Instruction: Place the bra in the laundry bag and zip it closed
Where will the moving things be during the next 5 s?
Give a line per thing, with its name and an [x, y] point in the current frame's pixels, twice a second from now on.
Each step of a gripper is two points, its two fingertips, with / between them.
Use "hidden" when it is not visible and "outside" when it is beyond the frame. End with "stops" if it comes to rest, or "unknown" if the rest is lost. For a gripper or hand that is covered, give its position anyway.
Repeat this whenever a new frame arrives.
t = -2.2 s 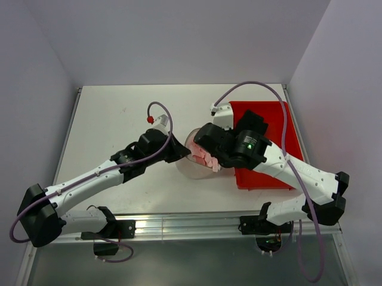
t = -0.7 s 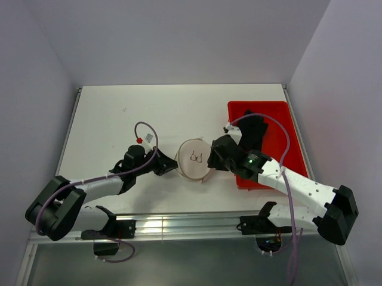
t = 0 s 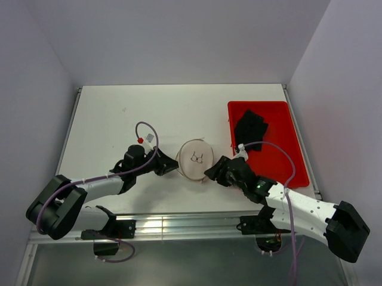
pink bra: [196, 164] [196, 164] [196, 164] [196, 164] [196, 164] [196, 164] [198, 166] [202, 168] stops
robot's left gripper: [181, 164]/[181, 164] [181, 165]/[181, 165] [181, 165]/[181, 165] [181, 165]/[181, 165] [181, 165]/[181, 165] [173, 155]/[175, 154] [167, 158]/[174, 157] [194, 179]/[199, 181] [208, 182]/[214, 185] [204, 177]/[213, 179] [206, 175]/[213, 177]
robot's right gripper: [205, 172]/[212, 175] [207, 165]/[211, 168] [207, 165]/[212, 168] [208, 164]/[211, 167] [209, 164]/[210, 164] [213, 162]/[213, 162] [217, 164]/[217, 164] [214, 159]/[214, 159] stops

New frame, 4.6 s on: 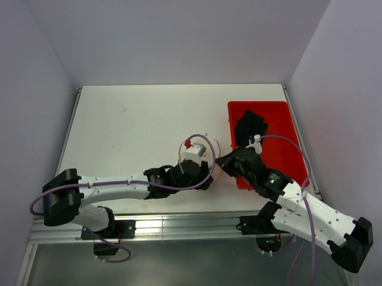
white mesh laundry bag: [200, 159] [201, 159] [201, 159] [200, 159] [195, 157] [193, 161] [196, 160] [196, 160] [193, 158] [187, 152] [186, 159]
pink bra: [202, 169] [202, 169] [203, 169] [202, 169] [197, 169] [195, 170] [196, 169] [197, 169] [195, 168] [192, 161] [189, 164]
robot's left gripper: [204, 176]/[212, 179] [206, 175]/[213, 177] [209, 173]/[213, 174] [206, 174]/[206, 174] [187, 170]/[187, 170] [198, 175]/[198, 175] [207, 179]/[207, 179] [209, 181]/[209, 181] [197, 174]/[197, 174] [175, 161]/[175, 161] [185, 163]/[185, 163]
robot's right gripper: [216, 160]/[216, 160] [216, 160]/[216, 160] [216, 160]/[216, 160] [215, 160]/[215, 160] [213, 150]/[213, 150] [203, 140]/[214, 145] [209, 165]/[216, 172] [208, 170]/[210, 173] [206, 162]/[206, 162] [194, 131]/[194, 131] [185, 123]/[194, 125]

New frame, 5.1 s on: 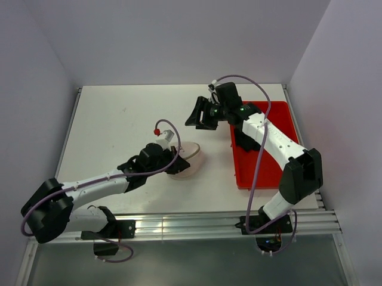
white mesh laundry bag: [186, 160] [189, 159] [189, 159] [191, 159] [190, 158] [183, 152] [175, 145] [173, 146] [176, 148] [179, 148] [180, 148]
pink bra: [189, 164] [190, 165] [190, 165] [191, 165] [191, 165] [187, 161] [180, 155] [178, 155] [178, 156] stops
robot's left gripper: [189, 164]/[189, 164] [195, 160]/[195, 160] [198, 162]/[198, 162] [199, 165]/[199, 165] [197, 166]/[197, 166] [175, 161]/[175, 161] [160, 153]/[160, 153] [162, 154]/[162, 154] [176, 151]/[176, 151] [182, 156]/[182, 156] [184, 156]/[184, 156]
robot's right gripper: [186, 124]/[196, 128] [201, 154]/[209, 160] [200, 151]/[205, 160] [198, 150]/[201, 157] [197, 155]/[197, 155] [195, 141]/[195, 141] [189, 127]/[189, 127] [182, 115]/[189, 119] [188, 128]/[198, 132] [182, 153]/[189, 159] [181, 148]/[185, 151]

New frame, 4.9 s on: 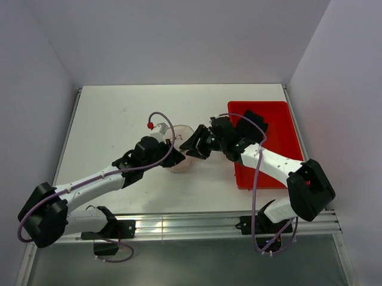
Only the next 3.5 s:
white mesh laundry bag: [180, 148] [180, 148] [181, 147] [185, 140] [186, 130] [179, 135] stops
pink bra: [180, 157] [182, 158] [184, 157] [188, 150] [190, 139] [182, 143] stops
robot's left gripper: [184, 157]/[184, 157] [181, 157]/[181, 157] [179, 154]/[179, 154] [175, 151]/[177, 151] [155, 144]/[166, 142] [149, 142]/[159, 139] [147, 143]/[157, 141] [143, 144]/[153, 143]
robot's right gripper: [180, 147]/[186, 153] [181, 149]/[181, 149] [184, 145]/[184, 145] [182, 141]/[182, 141] [176, 117]/[176, 117] [171, 130]/[183, 139] [198, 124]/[212, 130] [227, 144]/[243, 149]

